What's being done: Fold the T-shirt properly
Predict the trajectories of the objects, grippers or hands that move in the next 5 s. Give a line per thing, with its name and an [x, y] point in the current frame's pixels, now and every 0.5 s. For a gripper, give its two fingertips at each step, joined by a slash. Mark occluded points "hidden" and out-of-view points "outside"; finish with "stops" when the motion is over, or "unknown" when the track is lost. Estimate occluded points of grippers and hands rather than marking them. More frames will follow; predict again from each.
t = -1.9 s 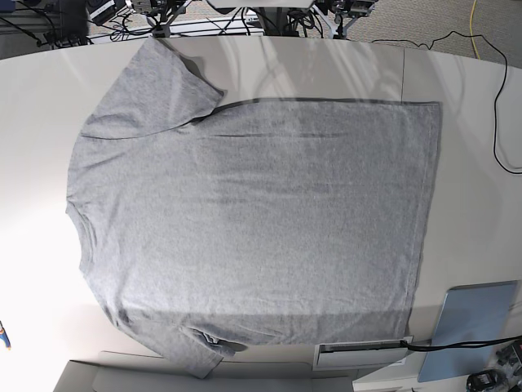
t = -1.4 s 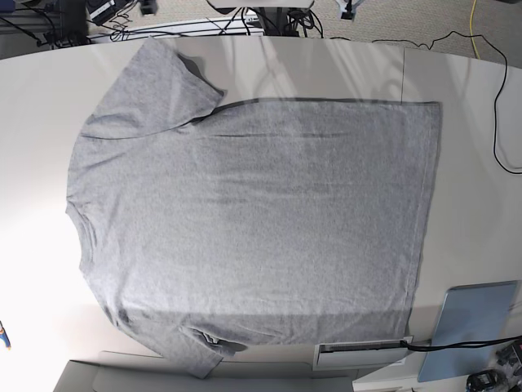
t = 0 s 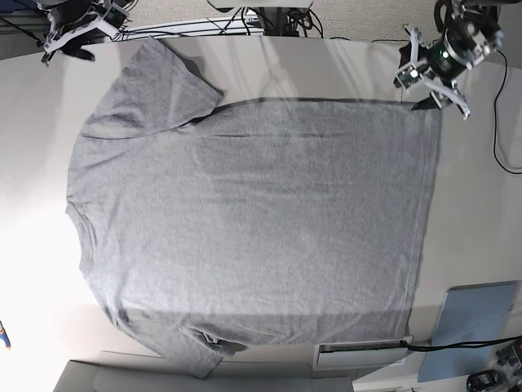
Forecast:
grey T-shirt: [246, 212] [246, 213] [245, 213] [245, 213] [245, 213] [245, 214] [245, 214] [244, 212] [244, 195] [245, 166] [245, 187]
robot's left gripper: [415, 110]/[400, 89] [426, 124]/[415, 103] [424, 139]/[414, 120] [415, 115]/[414, 114] [415, 113]/[414, 112] [415, 113]/[414, 112] [415, 113]/[414, 112] [415, 113]/[414, 112] [420, 91]/[420, 89] [437, 58]/[436, 57] [446, 100]/[445, 99]
robot's right gripper: [100, 34]/[83, 57] [92, 61]/[74, 84] [92, 71]/[74, 95] [104, 66]/[92, 91] [104, 79]/[98, 103] [125, 92]/[120, 116] [128, 102]/[124, 116] [125, 113]/[124, 116] [108, 79]/[107, 81] [112, 57]/[111, 59] [102, 115]/[101, 117]

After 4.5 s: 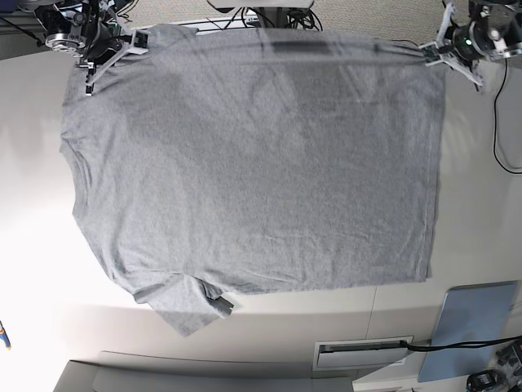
grey T-shirt: [245, 166] [245, 187] [245, 197] [247, 200] [247, 203] [247, 205] [247, 207] [247, 207] [247, 207] [247, 207] [247, 200]
robot's left gripper: [437, 58]/[436, 57] [446, 100]/[445, 99] [441, 119]/[439, 118] [434, 137]/[433, 136] [437, 153]/[436, 152] [439, 170]/[438, 169] [445, 182]/[443, 181] [440, 179]/[439, 178] [443, 182]/[437, 176] [423, 158]/[422, 157] [407, 144]/[406, 144]
robot's right gripper: [112, 57]/[111, 59] [102, 115]/[101, 117] [110, 156]/[109, 158] [112, 174]/[112, 176] [111, 174]/[110, 176] [111, 174]/[110, 176] [115, 173]/[114, 175] [111, 178]/[110, 180] [111, 179]/[104, 193] [100, 178]/[100, 179] [103, 150]/[103, 150]

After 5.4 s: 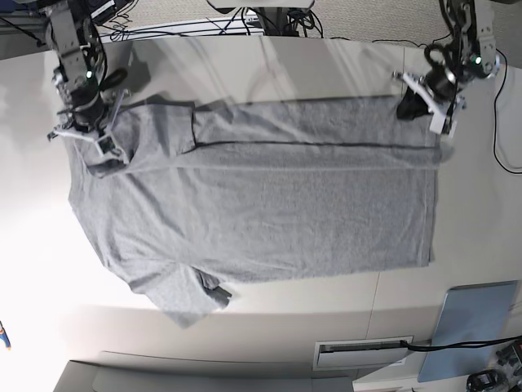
grey T-shirt: [246, 194] [242, 173] [239, 165] [240, 163] [242, 148] [242, 141] stops
robot's left gripper: [403, 116]/[403, 116] [414, 70]/[413, 70] [415, 125]/[414, 125] [398, 108]/[397, 108] [405, 75]/[404, 74] [403, 70]/[403, 70] [430, 102]/[423, 99] [454, 188]/[435, 187] [453, 212]/[437, 216] [424, 206]/[416, 206] [420, 206]/[418, 206]
robot's right gripper: [102, 129]/[102, 130] [101, 95]/[101, 95] [91, 91]/[91, 91] [89, 92]/[88, 93] [90, 90]/[89, 90] [87, 82]/[87, 82] [77, 123]/[76, 124] [100, 184]/[75, 192] [122, 186]/[99, 192] [122, 188]/[99, 194] [107, 227]/[87, 229]

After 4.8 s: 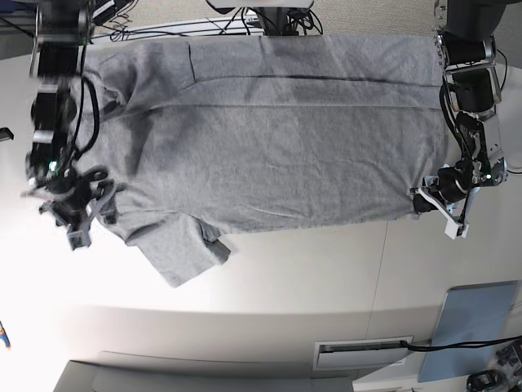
grey T-shirt: [244, 138] [244, 138] [244, 138] [246, 138] [248, 131] [246, 114] [245, 96] [243, 92] stops
robot's left gripper: [420, 206]/[419, 206] [419, 206]/[418, 206] [419, 206]/[418, 206] [424, 219]/[422, 219] [431, 193]/[429, 193] [435, 144]/[434, 143] [434, 129]/[432, 129] [433, 129]/[431, 128] [432, 123]/[430, 122] [438, 112]/[433, 110] [446, 117]/[427, 109]
robot's right gripper: [115, 213]/[93, 218] [108, 235]/[89, 234] [125, 224]/[120, 224] [110, 221]/[110, 222] [88, 208]/[87, 208] [71, 136]/[70, 136] [75, 96]/[74, 96] [70, 93]/[69, 94] [67, 93]/[66, 94] [71, 92]/[70, 92] [89, 99]/[67, 110]

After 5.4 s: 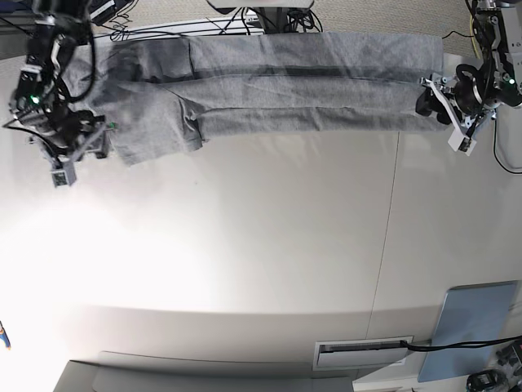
grey T-shirt: [242, 88] [242, 88] [243, 88] [244, 86] [245, 86] [245, 86] [245, 86] [246, 86] [254, 88] [291, 98] [271, 98]
robot's left gripper: [439, 121]/[420, 114] [433, 122]/[414, 113] [433, 125]/[414, 116] [429, 126]/[411, 117] [429, 126]/[411, 117] [429, 126]/[411, 117] [438, 125]/[419, 118] [451, 104]/[432, 100] [427, 98]/[423, 98] [459, 137]/[455, 137] [448, 140]/[444, 139]
robot's right gripper: [106, 148]/[85, 150] [137, 150]/[121, 152] [126, 166]/[125, 166] [173, 92]/[172, 93] [181, 61]/[180, 62] [189, 52]/[175, 68] [182, 85]/[167, 101] [178, 88]/[162, 104] [178, 89]/[163, 105] [136, 137]/[118, 148] [108, 146]/[90, 154]

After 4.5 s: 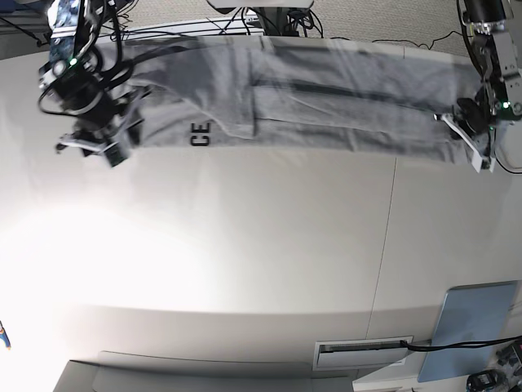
grey T-shirt: [291, 98] [271, 98] [251, 98] [242, 98] [236, 98] stops
robot's left gripper: [459, 137]/[455, 137] [448, 140]/[444, 139] [365, 124]/[361, 123] [289, 107]/[285, 105] [279, 130]/[275, 127] [275, 136]/[254, 121] [286, 131]/[266, 115] [290, 137]/[269, 121] stops
robot's right gripper: [136, 137]/[118, 148] [108, 146]/[90, 154] [108, 146]/[90, 154] [108, 146]/[90, 154] [108, 146]/[90, 154] [108, 146]/[90, 154] [103, 142]/[85, 149] [89, 94]/[75, 95] [114, 86]/[98, 87] [142, 97]/[126, 98] [143, 94]/[141, 94]

